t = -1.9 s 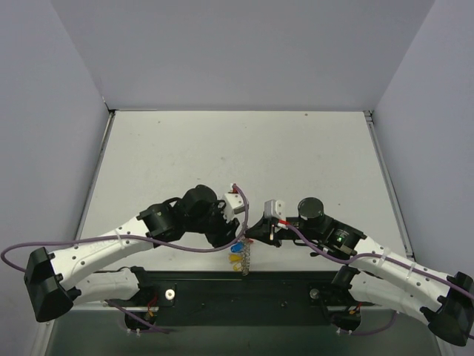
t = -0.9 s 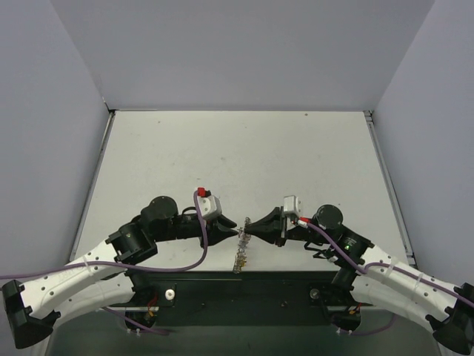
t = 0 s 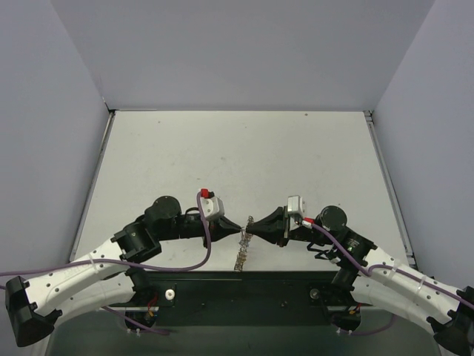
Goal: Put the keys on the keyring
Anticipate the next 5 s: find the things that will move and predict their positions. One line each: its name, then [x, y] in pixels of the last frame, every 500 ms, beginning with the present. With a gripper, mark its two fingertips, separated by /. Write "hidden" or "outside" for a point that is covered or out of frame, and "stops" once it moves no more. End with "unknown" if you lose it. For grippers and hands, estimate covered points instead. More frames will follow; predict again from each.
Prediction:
metal keyring disc with tagged keys: [244, 243] [242, 245] [246, 244] [247, 244] [245, 242] [247, 241] [247, 242] [248, 244] [245, 242] [243, 237] [238, 231]
robot's left gripper: [241, 229]/[241, 229] [242, 232]/[242, 232] [244, 235]/[244, 235] [248, 235]/[248, 235] [232, 221]/[237, 233] [233, 217]/[238, 229] [241, 223]/[243, 235] [244, 221]/[246, 229] [248, 225]/[248, 225] [244, 221]/[244, 221] [234, 212]/[234, 212]
robot's right gripper: [246, 229]/[246, 226] [246, 229]/[246, 225] [246, 228]/[246, 225] [246, 226]/[247, 223] [246, 225]/[247, 222] [247, 225]/[247, 222] [247, 226]/[248, 223] [248, 226]/[248, 223] [249, 226]/[249, 223] [249, 229]/[253, 213] [247, 227]/[258, 200]

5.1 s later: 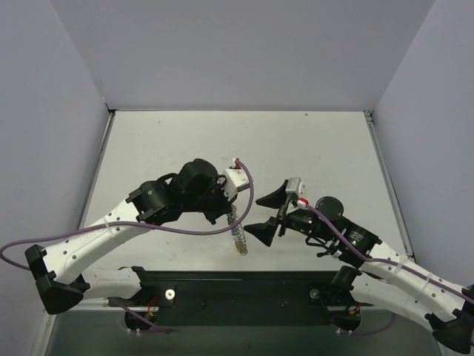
metal keyring disc with tagged keys: [237, 229] [230, 224] [225, 221] [223, 217] [227, 214] [233, 216] [235, 215] [237, 213] [238, 214] [241, 212] [245, 210]
robot's left gripper: [231, 210]/[231, 210] [226, 205]/[226, 205] [222, 206]/[222, 206] [219, 200]/[219, 200] [223, 204]/[223, 204] [226, 206]/[226, 206] [229, 206]/[229, 206] [233, 206]/[233, 206] [234, 203]/[234, 203] [231, 202]/[231, 202] [229, 202]/[229, 202]
robot's right gripper: [244, 226]/[256, 201] [239, 231]/[249, 207] [221, 245]/[226, 223] [213, 252]/[219, 231] [219, 234]/[232, 219] [222, 226]/[233, 213] [223, 221]/[232, 211] [225, 214]/[230, 210] [228, 208]/[230, 207] [230, 210]/[232, 209] [231, 211]/[233, 210]

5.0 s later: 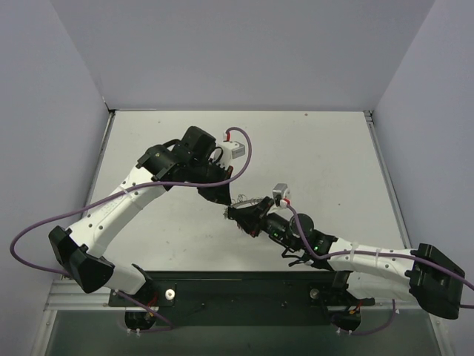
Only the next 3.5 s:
metal keyring disc with tagged keys: [245, 210] [230, 213] [228, 211] [229, 217] [224, 220] [206, 225] [219, 219] [227, 212]
robot's left gripper: [229, 202]/[229, 202] [223, 202]/[223, 202] [217, 200]/[217, 200] [223, 204]/[223, 204] [215, 204]/[215, 204] [207, 206]/[207, 206] [228, 197]/[229, 197] [205, 173]/[227, 180]
robot's right gripper: [231, 211]/[233, 210] [234, 212]/[236, 210] [234, 224]/[249, 210] [246, 220]/[266, 203] [249, 221]/[270, 203] [250, 222]/[271, 203] [256, 221]/[278, 204] [264, 202]/[289, 191]

